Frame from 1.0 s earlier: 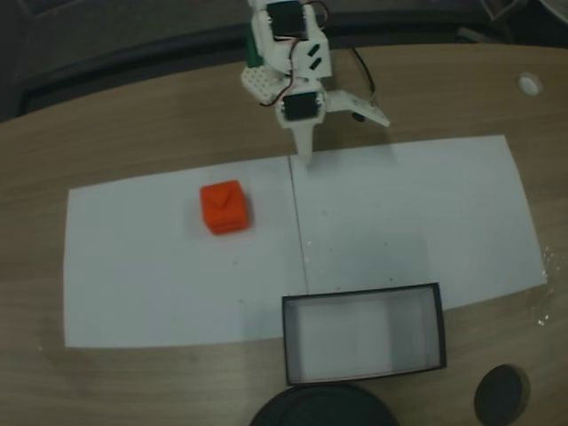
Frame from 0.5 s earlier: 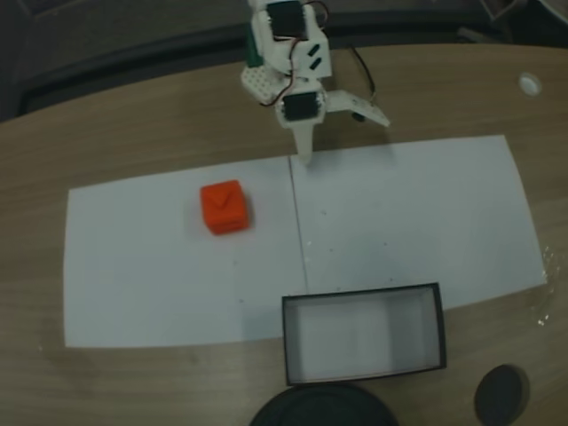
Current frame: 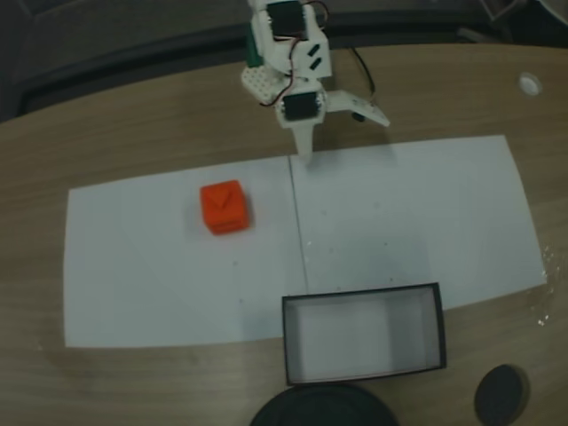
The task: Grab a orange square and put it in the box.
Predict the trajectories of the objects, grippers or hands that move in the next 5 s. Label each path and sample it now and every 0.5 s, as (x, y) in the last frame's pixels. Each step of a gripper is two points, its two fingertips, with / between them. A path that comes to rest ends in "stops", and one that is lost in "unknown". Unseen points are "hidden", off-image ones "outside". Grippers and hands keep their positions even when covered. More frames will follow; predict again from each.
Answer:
orange cube: (225, 208) (225, 208) (225, 208) (225, 208) (225, 208) (225, 208) (227, 205) (283, 240) (367, 292) (390, 326) (351, 330)
gripper: (309, 174)/(309, 174) (309, 175)/(309, 175) (250, 161)/(258, 165) (232, 172)/(249, 149) (210, 199)/(230, 159) (215, 200)/(233, 159) (226, 210)/(236, 180) (269, 226)/(270, 202) (483, 225)/(462, 217) (379, 346)/(372, 325) (370, 323)/(364, 301)

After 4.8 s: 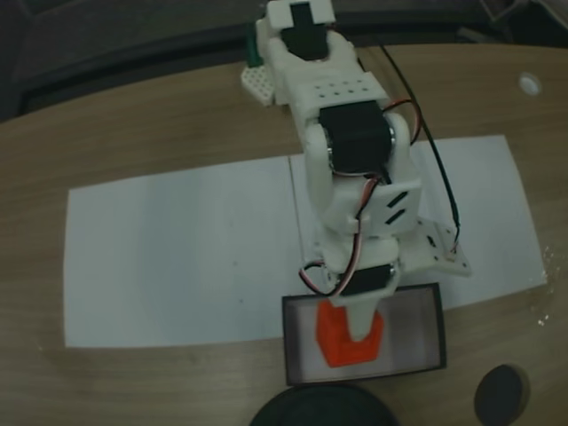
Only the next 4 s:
orange cube: (349, 330) (355, 331) (360, 332) stops
gripper: (362, 335)/(356, 313) (370, 322)/(365, 297) (348, 306)/(347, 297) outside outside outside outside (305, 157)/(305, 157) (303, 184)/(303, 184)

